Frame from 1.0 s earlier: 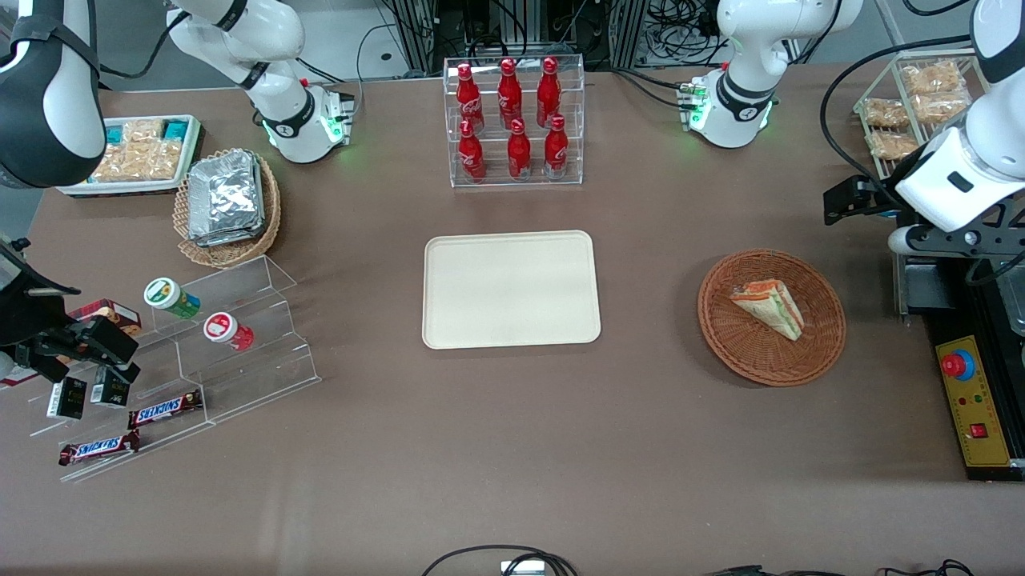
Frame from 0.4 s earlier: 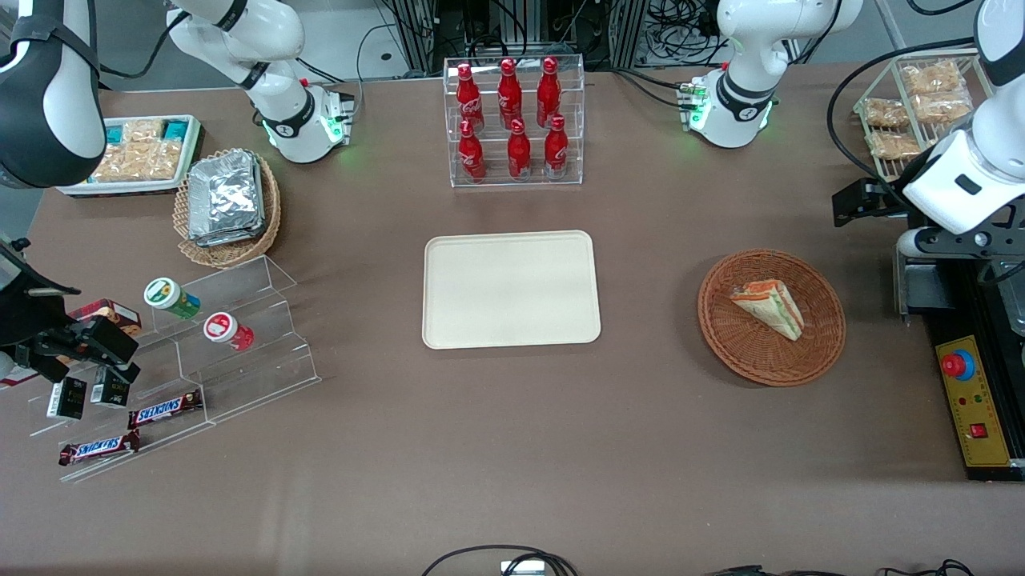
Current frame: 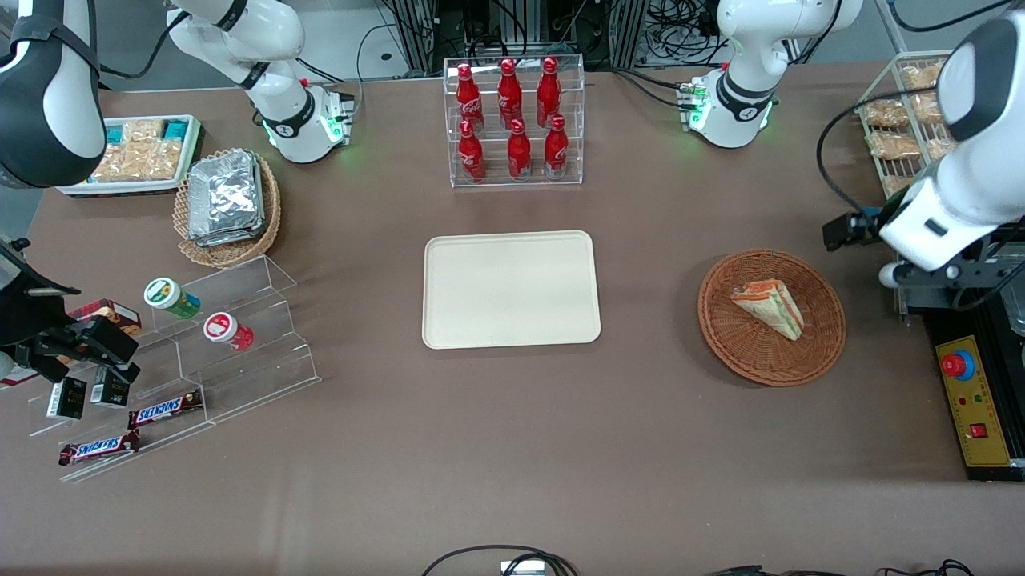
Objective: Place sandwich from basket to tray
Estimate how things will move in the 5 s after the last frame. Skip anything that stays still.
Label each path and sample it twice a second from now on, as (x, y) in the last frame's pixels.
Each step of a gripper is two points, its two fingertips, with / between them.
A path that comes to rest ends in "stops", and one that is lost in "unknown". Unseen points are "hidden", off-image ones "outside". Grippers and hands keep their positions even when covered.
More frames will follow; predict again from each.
wrapped triangular sandwich: (770, 306) (770, 306) (770, 306) (770, 306) (770, 306) (770, 306) (773, 305) (760, 299) (716, 289) (666, 284) (598, 278)
gripper: (832, 245)/(895, 244) (805, 283)/(855, 272) (784, 290)/(826, 271) (768, 305)/(802, 281) (758, 310)/(790, 286) (757, 308)/(778, 291) (763, 305)/(773, 296) (759, 293)/(767, 288) (707, 278)/(717, 274) (651, 259)/(661, 256) (586, 255)/(596, 255)

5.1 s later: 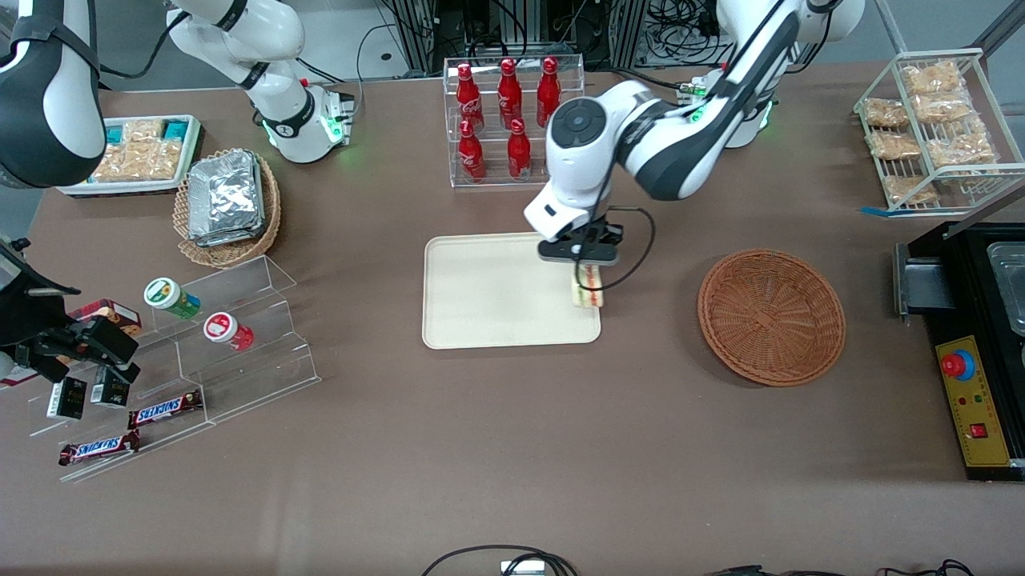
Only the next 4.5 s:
wrapped triangular sandwich: (588, 277) (560, 277) (556, 273) (556, 272) (556, 272) hidden (556, 272) stops
gripper: (579, 255)/(589, 256) (556, 257)/(564, 258) (554, 259)/(561, 261) (545, 259)/(573, 264) (531, 270)/(569, 273) (550, 301)/(592, 297) (598, 313)/(646, 299) (644, 320)/(693, 300) (742, 292)/(799, 277) (833, 233)/(899, 228)

